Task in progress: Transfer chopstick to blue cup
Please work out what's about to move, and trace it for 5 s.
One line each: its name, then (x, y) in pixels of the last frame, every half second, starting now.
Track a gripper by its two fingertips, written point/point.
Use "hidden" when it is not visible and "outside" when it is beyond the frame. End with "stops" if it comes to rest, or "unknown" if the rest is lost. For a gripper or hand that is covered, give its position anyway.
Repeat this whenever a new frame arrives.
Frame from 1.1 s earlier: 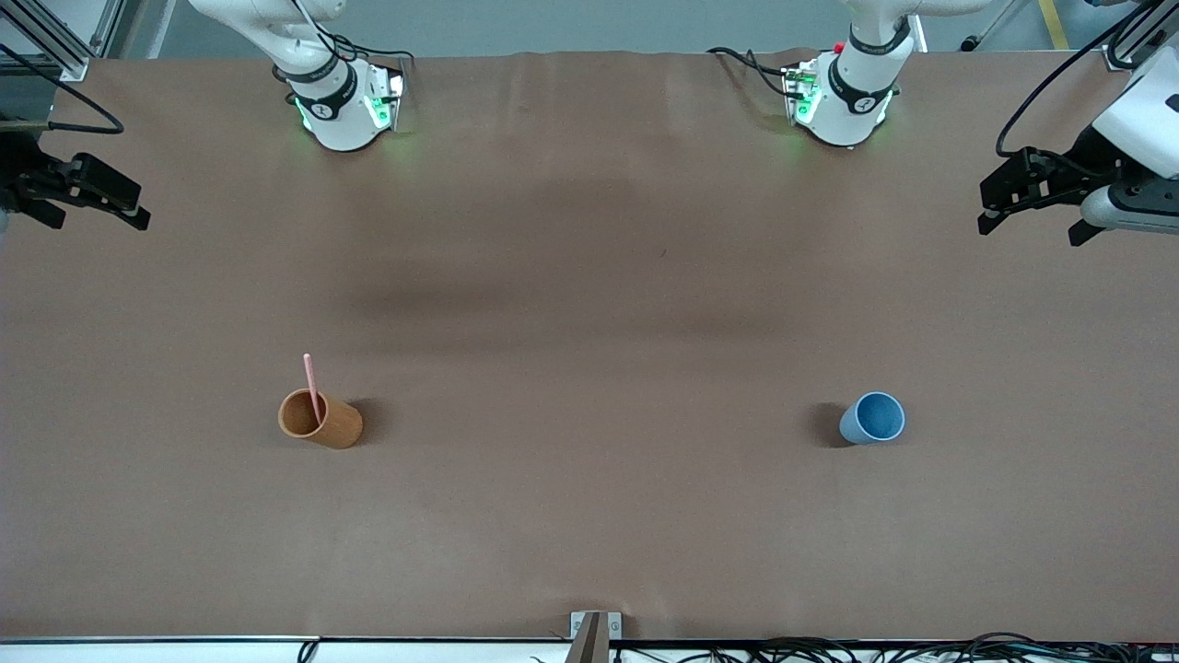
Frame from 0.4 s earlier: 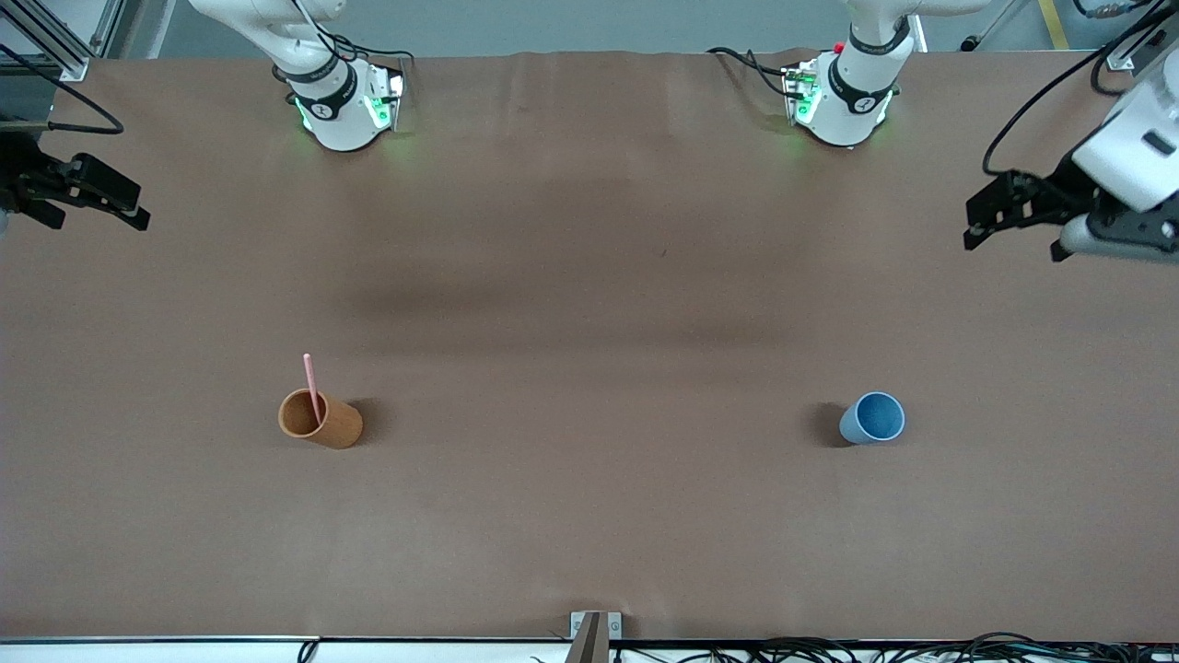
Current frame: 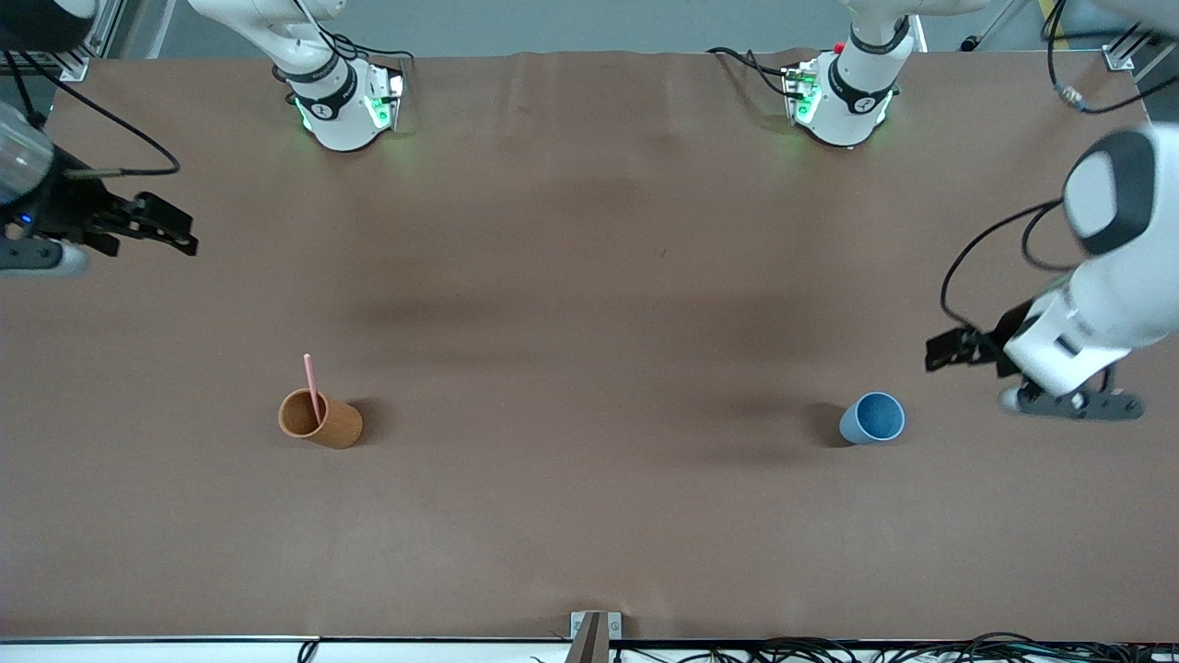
pink chopstick: (313, 394) (313, 394) (313, 394) (313, 394) (313, 394) (312, 396) (310, 397) (302, 400) (266, 357) (321, 317) (511, 289)
blue cup: (871, 418) (871, 418) (871, 418) (871, 418) (873, 422) (776, 391) (674, 358) (619, 346) stops
robot's left gripper: (930, 365)/(996, 370) (890, 417)/(946, 420) (869, 425)/(918, 426) (881, 425)/(897, 425) (899, 424)/(902, 424) (738, 374)/(740, 373) (649, 338)/(652, 337) (635, 340)/(637, 339) (621, 350)/(651, 339) (690, 352)/(748, 338) (888, 314)/(960, 318)
robot's right gripper: (119, 249)/(192, 248) (222, 289)/(285, 285) (275, 320)/(330, 316) (296, 349)/(335, 345) (302, 357)/(327, 353) (306, 361)/(320, 359) (296, 367)/(305, 366) (281, 371)/(287, 371) (230, 328)/(236, 328) (269, 278)/(276, 278) (497, 232)/(504, 233)

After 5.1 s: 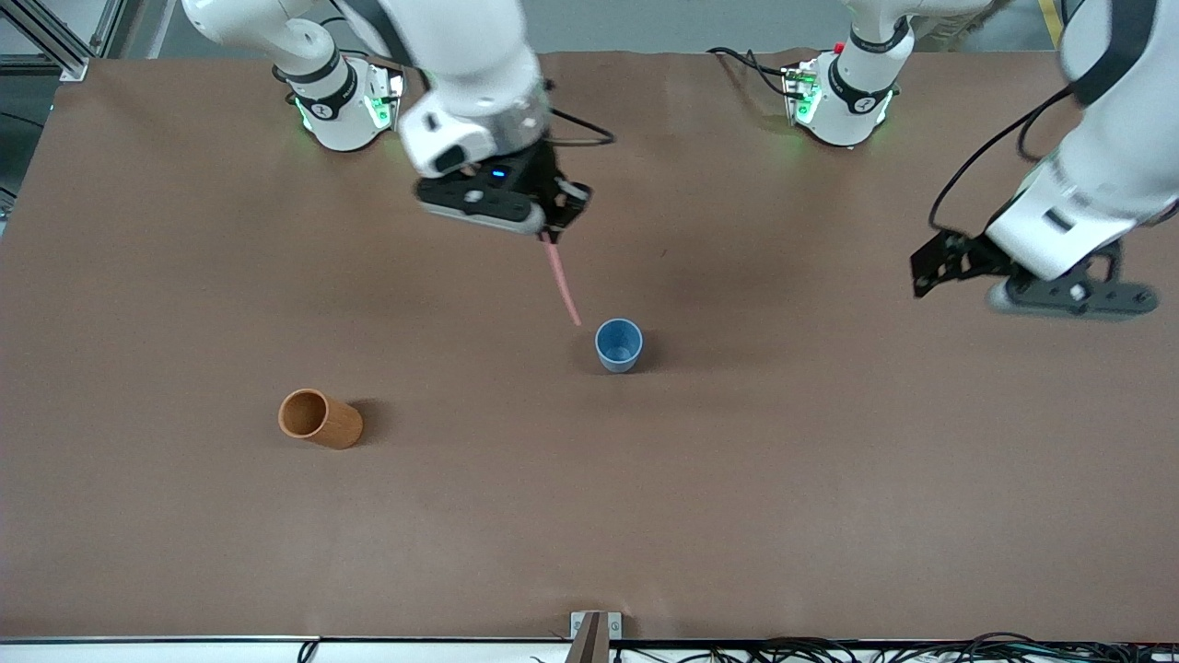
pink chopstick: (564, 282) (614, 288) (610, 303) (619, 314) (617, 320) (609, 318) stops
robot's left gripper: (919, 290)/(994, 296) (964, 210)/(1045, 220) (965, 216)/(1045, 225) (967, 215)/(1048, 225) (986, 215)/(1068, 227) (987, 214)/(1070, 226) (987, 216)/(1069, 228) (988, 216)/(1070, 228) (986, 216)/(1068, 228) (978, 218)/(1060, 230) (978, 221)/(1060, 233)
robot's right gripper: (546, 235)/(553, 237) (608, 248)/(614, 249) (608, 262)/(614, 263) (617, 274)/(623, 275) (612, 280)/(627, 282) (554, 290)/(614, 300) (347, 277)/(420, 290) (169, 260)/(243, 276) (77, 236)/(154, 246) (38, 217)/(122, 220) (44, 212)/(128, 212)

